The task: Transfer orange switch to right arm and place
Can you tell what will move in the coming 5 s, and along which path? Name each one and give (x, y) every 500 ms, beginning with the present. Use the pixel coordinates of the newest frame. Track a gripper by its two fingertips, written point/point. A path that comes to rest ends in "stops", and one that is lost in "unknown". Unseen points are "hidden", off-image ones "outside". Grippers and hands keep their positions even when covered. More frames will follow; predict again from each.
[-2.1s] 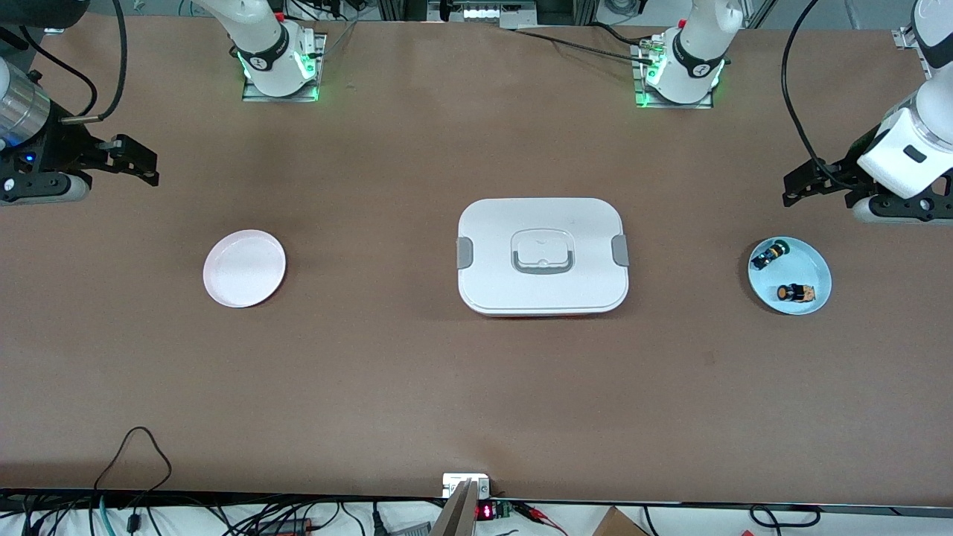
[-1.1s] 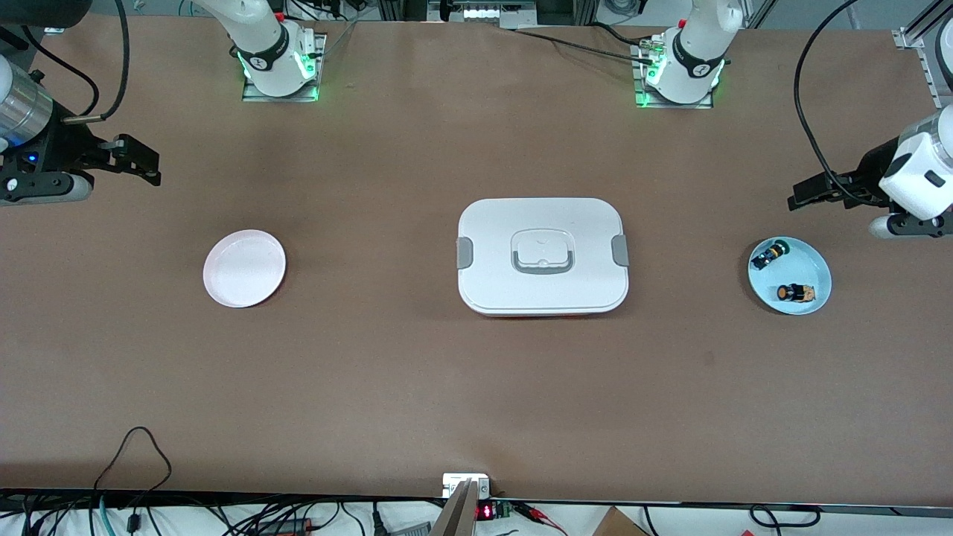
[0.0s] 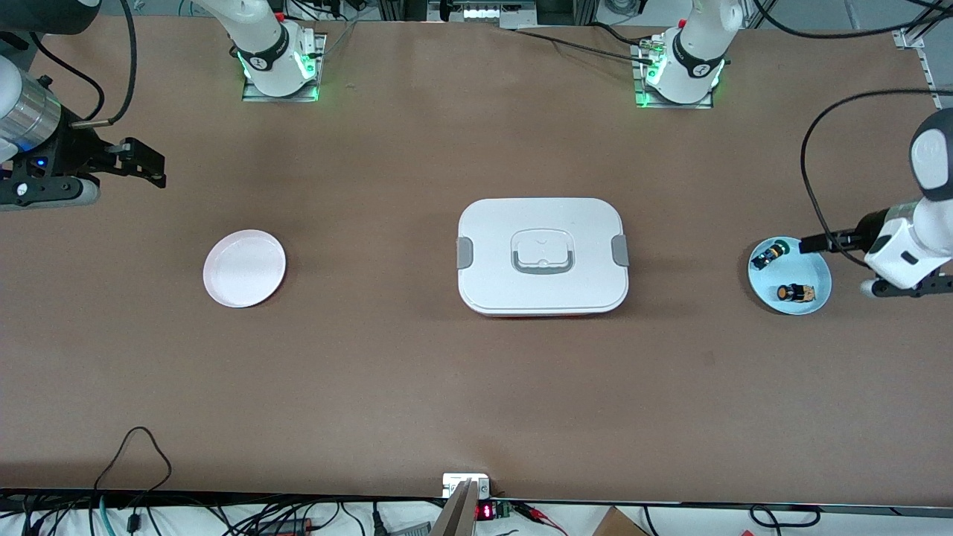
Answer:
orange and black switch: (797, 293) (797, 293) (797, 293) (797, 293) (797, 293) (794, 292) (799, 282) (773, 262) (713, 249) (653, 236) (564, 228)
robot's left gripper: (803, 248)/(851, 244) (803, 284)/(845, 284) (788, 288)/(828, 290) (782, 286)/(821, 288) (777, 290)/(814, 292) (779, 294)/(807, 295) (790, 288)/(819, 289) (780, 252)/(807, 258) (721, 229)/(736, 250) (653, 213)/(651, 251) (547, 200)/(543, 247)
robot's right gripper: (102, 187)/(162, 183) (102, 187)/(162, 183) (106, 187)/(166, 183) (107, 187)/(166, 183) (108, 189)/(167, 185) (116, 189)/(174, 184) (134, 190)/(190, 183) (206, 200)/(250, 188) (262, 195)/(291, 181) (310, 188)/(319, 181) (329, 176)/(332, 187)

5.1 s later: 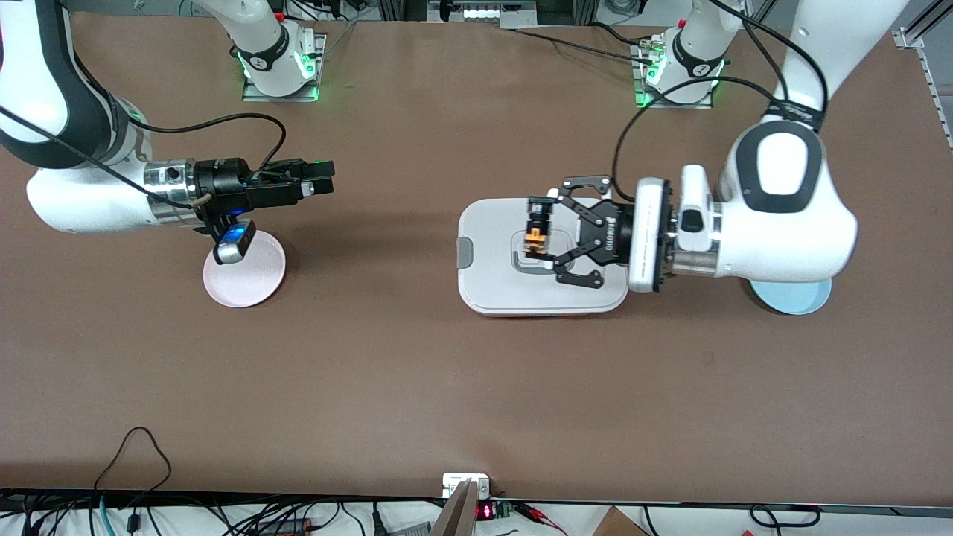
orange and black switch: (538, 226) (461, 203) (455, 203) (449, 203) (444, 203) (444, 203) (444, 203) (444, 203) (444, 204) (439, 206) (423, 208)
robot's left gripper: (531, 202)/(527, 251) (452, 182)/(452, 230) (433, 180)/(436, 227) (434, 182)/(437, 228) (434, 182)/(437, 228) (434, 182)/(437, 228) (434, 182)/(437, 228) (435, 183)/(438, 229) (438, 175)/(442, 235) (467, 166)/(466, 229) (529, 151)/(529, 212)
robot's right gripper: (336, 169)/(335, 184) (358, 169)/(351, 179) (374, 180)/(357, 178) (420, 181)/(406, 182) (440, 180)/(426, 183) (450, 183)/(438, 186) (460, 185)/(449, 188) (461, 187)/(456, 187) (462, 188)/(456, 187) (457, 193)/(451, 191) (437, 196)/(435, 192)

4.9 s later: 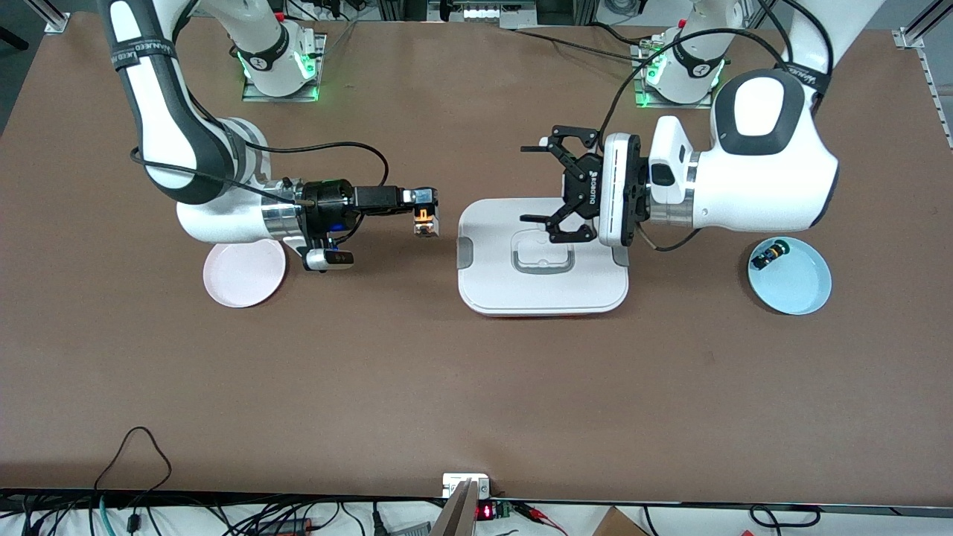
orange and black switch: (424, 211) (412, 195) (363, 198) (306, 211) (253, 235) (233, 252) (234, 259) (240, 266) stops
robot's left gripper: (522, 152)/(521, 214) (570, 146)/(582, 201) (672, 169)/(715, 205) (768, 211)/(832, 223) (767, 188)/(827, 191) (781, 197)/(842, 198) stops
robot's right gripper: (440, 199)/(437, 195) (418, 186)/(423, 178) (360, 195)/(368, 182) (291, 213)/(299, 197) (236, 244)/(242, 226) (216, 266)/(220, 249) (220, 272)/(223, 255) (228, 279)/(232, 263) (233, 280)/(237, 262) (211, 297)/(224, 259) (205, 275)/(237, 241)

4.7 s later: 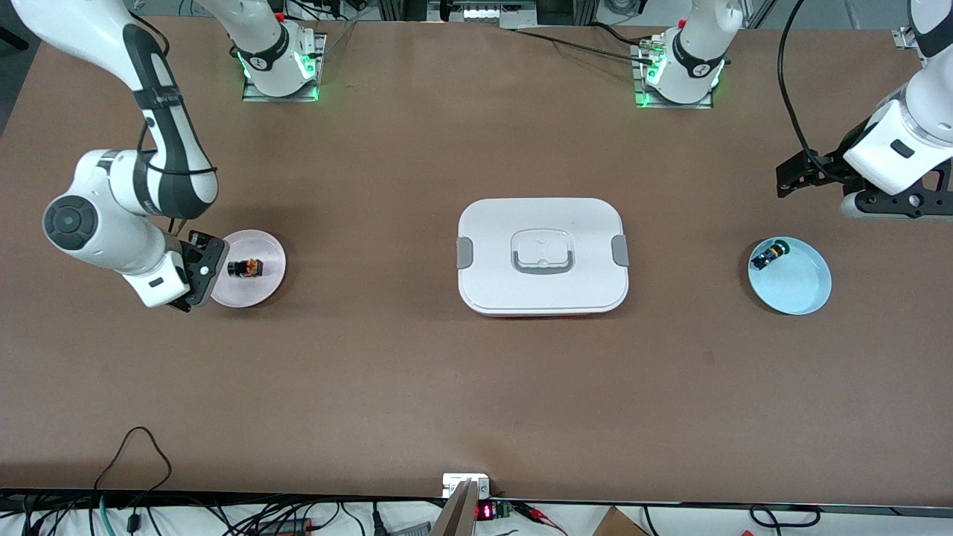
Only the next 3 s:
robot's right gripper: (201, 298)/(219, 259) (214, 259)/(250, 232) (171, 219)/(218, 203) (86, 208)/(146, 197) (100, 207)/(158, 204) (103, 201)/(159, 200) (94, 183)/(152, 182)

